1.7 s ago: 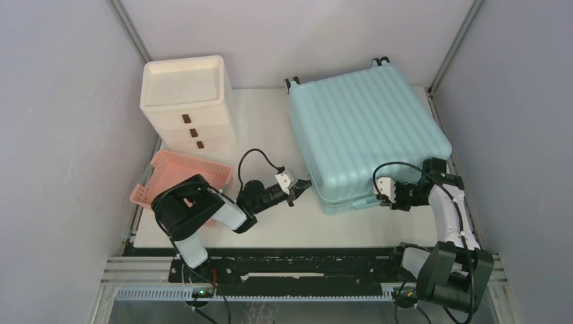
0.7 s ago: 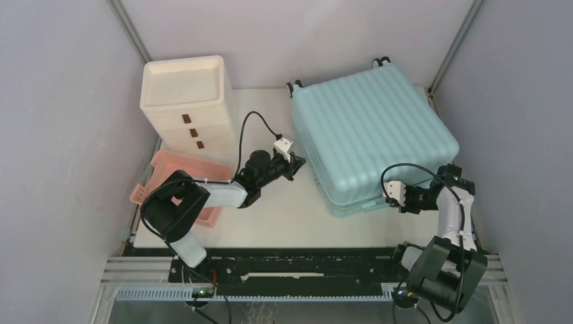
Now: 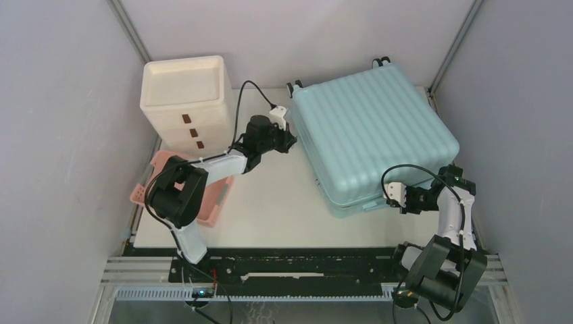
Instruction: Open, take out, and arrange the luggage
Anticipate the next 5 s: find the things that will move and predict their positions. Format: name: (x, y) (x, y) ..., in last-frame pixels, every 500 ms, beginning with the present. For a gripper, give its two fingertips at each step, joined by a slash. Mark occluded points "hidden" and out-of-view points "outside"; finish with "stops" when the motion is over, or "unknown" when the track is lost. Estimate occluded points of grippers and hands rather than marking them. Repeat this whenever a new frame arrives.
robot's left gripper: (295, 139)/(295, 139) (291, 128)/(291, 128) (290, 122)/(290, 122) (289, 117)/(290, 117) (264, 104)/(278, 104) (276, 96)/(289, 87) (287, 93)/(294, 80) (293, 87)/(295, 81) (281, 102)/(284, 95) (277, 107)/(281, 101) (283, 109)/(287, 102)
robot's right gripper: (393, 202)/(393, 202) (393, 202)/(393, 202) (393, 202)/(393, 202) (392, 203)/(392, 203) (393, 208)/(394, 200) (393, 222)/(396, 204) (392, 224)/(396, 206) (396, 217)/(403, 200) (410, 198)/(417, 190) (410, 182)/(414, 180) (425, 172)/(427, 171)

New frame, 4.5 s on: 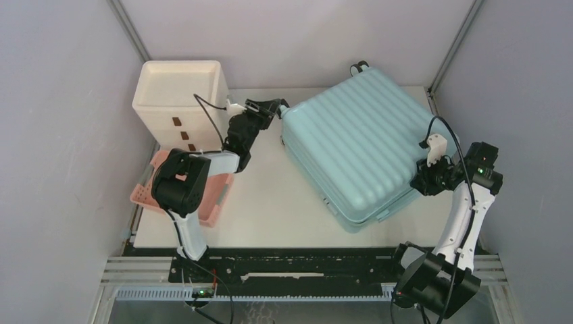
light blue suitcase: (365, 146) (375, 143) (381, 142) (384, 145) (387, 147) (392, 149) (402, 146) stops
robot's left gripper: (278, 107)/(281, 101) (283, 110)/(287, 102) (288, 120)/(293, 113) (288, 135)/(293, 129) (288, 147)/(295, 143) (298, 159)/(305, 155) (318, 171)/(325, 168) (308, 181)/(321, 181) (285, 199)/(298, 210) (292, 208)/(303, 225) (321, 207)/(329, 221)
robot's right gripper: (410, 182)/(414, 180) (426, 171)/(428, 170) (443, 162)/(455, 158) (422, 160)/(437, 150) (354, 209)/(354, 201) (382, 207)/(384, 201) (385, 211)/(389, 200) (354, 216)/(351, 187) (323, 190)/(321, 161) (318, 186)/(320, 162) (319, 183)/(319, 170)

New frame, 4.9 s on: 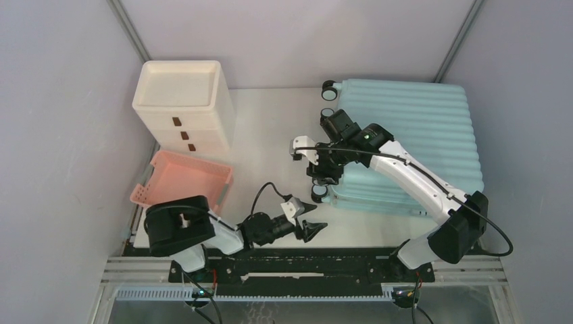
robot's left gripper: (318, 207)/(328, 222) (332, 202)/(337, 209) (337, 200)/(340, 203) (338, 200)/(339, 202) (338, 200)/(338, 200) (335, 200)/(335, 200) (334, 200)/(334, 200) (335, 202)/(335, 202) (335, 202)/(335, 202) (336, 199)/(336, 199) (334, 188)/(334, 188)
robot's right gripper: (319, 183)/(319, 170) (319, 184)/(320, 171) (319, 184)/(320, 171) (319, 184)/(320, 171) (320, 184)/(320, 171) (322, 188)/(322, 175) (325, 193)/(324, 180) (330, 202)/(327, 188) (334, 208)/(330, 194) (337, 210)/(332, 197) (339, 212)/(334, 198)

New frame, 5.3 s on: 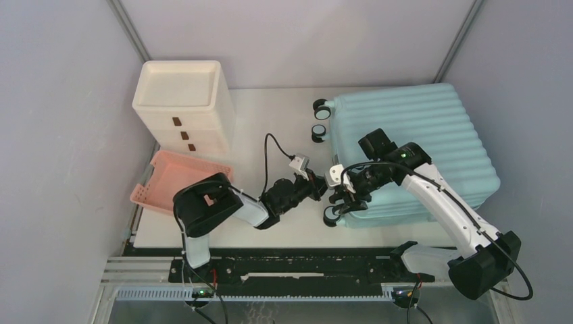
robot's left gripper: (332, 178)/(332, 178) (330, 165)/(330, 165) (328, 154)/(328, 154) (326, 144)/(326, 144) (325, 134)/(325, 134) (326, 129)/(326, 129) (326, 126)/(326, 126) (326, 124)/(326, 124) (326, 123)/(326, 123) stops

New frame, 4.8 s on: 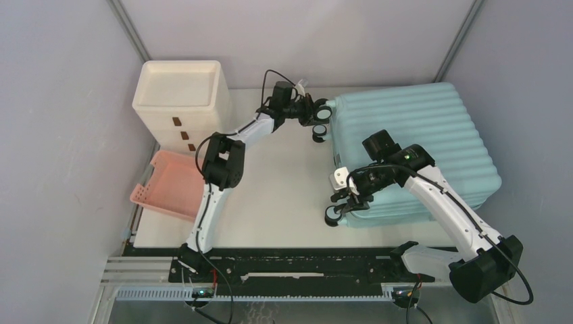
light blue suitcase: (409, 155) (409, 155) (409, 155) (409, 156) (409, 156) (409, 156) (409, 156) (409, 156) (409, 155) (409, 148) (411, 135)
robot's left gripper: (328, 120)/(328, 120) (328, 118)/(328, 118) (324, 107)/(324, 107) (302, 118)/(305, 116) (296, 125)/(305, 125) (295, 165)/(306, 187) (320, 197)/(327, 226) (340, 195)/(349, 222) (346, 200)/(350, 211) (338, 144)/(342, 151) (334, 71)/(338, 73)
robot's right gripper: (341, 213)/(335, 199) (340, 212)/(335, 199) (341, 214)/(335, 200) (341, 220)/(333, 197) (346, 213)/(341, 184) (361, 212)/(366, 182) (363, 216)/(368, 190) (363, 215)/(368, 190) (363, 213)/(368, 188) (371, 188)/(380, 159) (388, 144)/(409, 119)

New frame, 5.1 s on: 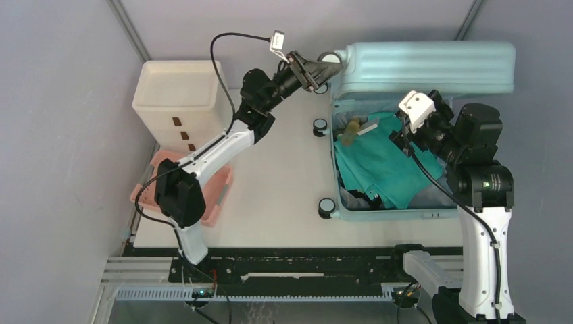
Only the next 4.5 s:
light blue suitcase: (411, 131) (411, 124) (410, 119) (408, 112) (404, 108) (400, 105) (398, 104) (397, 104) stops
robot's left gripper: (335, 63)/(339, 63) (335, 52)/(340, 50) (334, 42)/(339, 39) (323, 34)/(330, 28) (281, 47)/(294, 40) (298, 136)/(317, 140) (316, 159)/(335, 159) (327, 154)/(341, 154) (325, 153)/(339, 152) (303, 143)/(320, 145)
robot's right gripper: (395, 129)/(417, 105) (398, 81)/(417, 63) (399, 58)/(406, 51) (399, 33)/(399, 33) (400, 14)/(400, 14) outside outside outside (374, 21)/(390, 5) (385, 36)/(409, 11)

